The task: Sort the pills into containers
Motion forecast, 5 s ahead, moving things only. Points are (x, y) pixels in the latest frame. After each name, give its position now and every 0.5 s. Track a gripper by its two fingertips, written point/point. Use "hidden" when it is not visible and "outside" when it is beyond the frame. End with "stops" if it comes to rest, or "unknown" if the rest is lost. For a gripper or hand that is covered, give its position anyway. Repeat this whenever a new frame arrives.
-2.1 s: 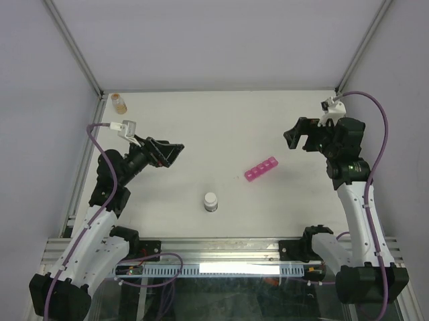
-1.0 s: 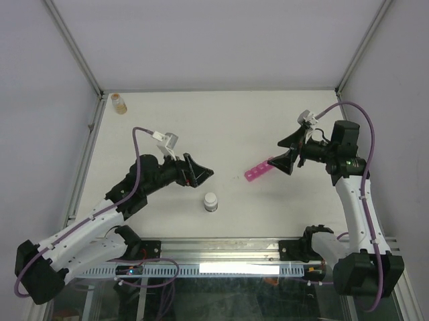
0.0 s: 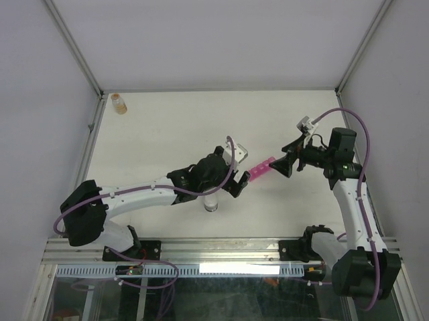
pink pill organizer: (261, 169) (261, 169) (261, 169) (262, 170) (255, 177) (248, 186) (249, 191) (252, 191) stops
robot's left gripper: (229, 166)/(247, 183) (250, 163)/(263, 178) (251, 164)/(261, 176) (252, 169)/(259, 177) (250, 173)/(254, 180) (239, 186)/(242, 194) (239, 190)/(241, 199) (243, 189)/(244, 198) stops
robot's right gripper: (270, 163)/(282, 149) (282, 151)/(300, 144) (288, 148)/(307, 143) (288, 148)/(306, 143) (287, 149)/(303, 142) (267, 185)/(273, 163) (266, 198)/(267, 177) (265, 199)/(264, 180) (265, 198)/(264, 183) (265, 195)/(264, 186) (264, 194)/(264, 186)

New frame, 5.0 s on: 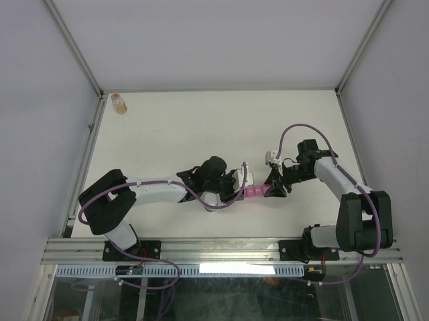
pink pill organizer: (253, 192) (252, 193) (252, 192) (247, 181) (240, 169) (236, 169) stops
robot's left gripper: (242, 189)/(244, 198) (242, 190)/(243, 199) (242, 191)/(243, 200) (239, 179)/(241, 187) (229, 167)/(231, 176) (222, 144)/(235, 163) (209, 166)/(224, 177) (202, 190)/(222, 197) (204, 195)/(223, 202) (210, 200)/(220, 204) (223, 185)/(233, 188)
robot's right gripper: (264, 194)/(264, 186) (263, 184)/(267, 172) (265, 182)/(269, 176) (270, 169)/(278, 160) (271, 168)/(279, 158) (271, 169)/(278, 158) (267, 185)/(273, 163) (267, 188)/(271, 165) (267, 188)/(271, 165) (267, 189)/(271, 166) (265, 193)/(267, 169)

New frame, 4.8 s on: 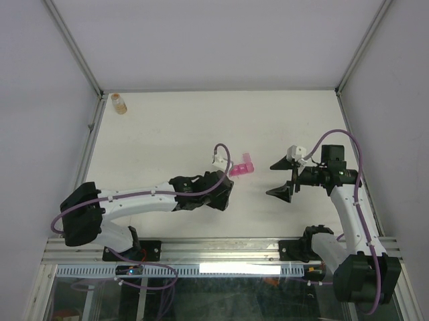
white pill bottle: hidden (240, 177) (249, 174) (252, 173) (253, 174) (253, 176) (256, 177) stops
robot's left gripper: (215, 196)/(226, 200) (234, 173)/(242, 174) (243, 172)/(252, 171) (246, 171)/(254, 169) (249, 170)/(256, 168) (235, 173)/(249, 172) (218, 175)/(226, 192) (221, 177)/(228, 202) (223, 178)/(229, 204) (224, 178)/(229, 204) (232, 175)/(238, 202)
robot's right gripper: (266, 191)/(270, 168) (260, 186)/(260, 160) (250, 184)/(250, 161) (246, 180)/(247, 167) (246, 181)/(247, 168) (248, 186)/(247, 173) (253, 189)/(252, 176) stops

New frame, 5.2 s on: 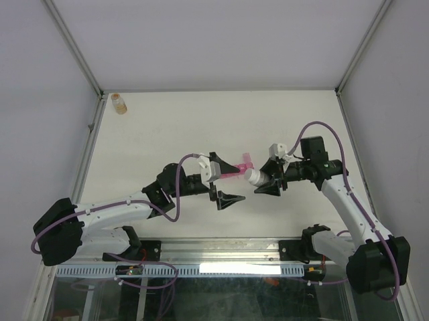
white pill bottle: (257, 179) (256, 182) (256, 183) (256, 183) (256, 180) (256, 183) (256, 188) stops
robot's left gripper: (240, 171)/(245, 197) (248, 173)/(251, 191) (250, 178)/(251, 186) (247, 176)/(250, 181) (244, 173)/(254, 180) (229, 173)/(239, 195) (246, 174)/(248, 196) (248, 179)/(248, 194) (248, 183)/(249, 192) (248, 184)/(250, 192) (247, 186)/(251, 192)

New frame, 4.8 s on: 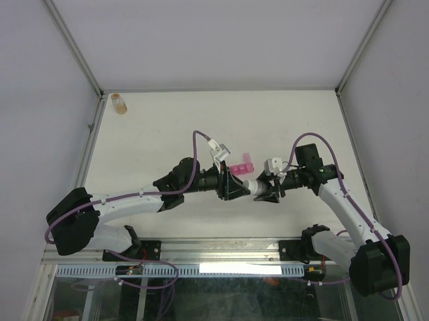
robot's left gripper: (247, 187)/(250, 191) (242, 184)/(252, 198) (235, 178)/(241, 204) (246, 171)/(250, 192) (249, 181)/(250, 190) (248, 184)/(252, 189) (242, 177)/(256, 189) (235, 177)/(243, 202) (244, 171)/(250, 192) (249, 178)/(251, 188) (249, 177)/(252, 190)

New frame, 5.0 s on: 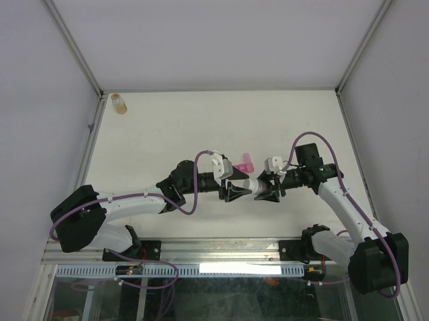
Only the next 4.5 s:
robot's left gripper: (249, 177)/(252, 190) (249, 177)/(252, 189) (250, 180)/(252, 188) (247, 181)/(251, 183) (246, 181)/(251, 182) (246, 181)/(250, 181) (247, 185)/(251, 181) (247, 186)/(252, 182) (247, 189)/(256, 182) (230, 184)/(237, 199)

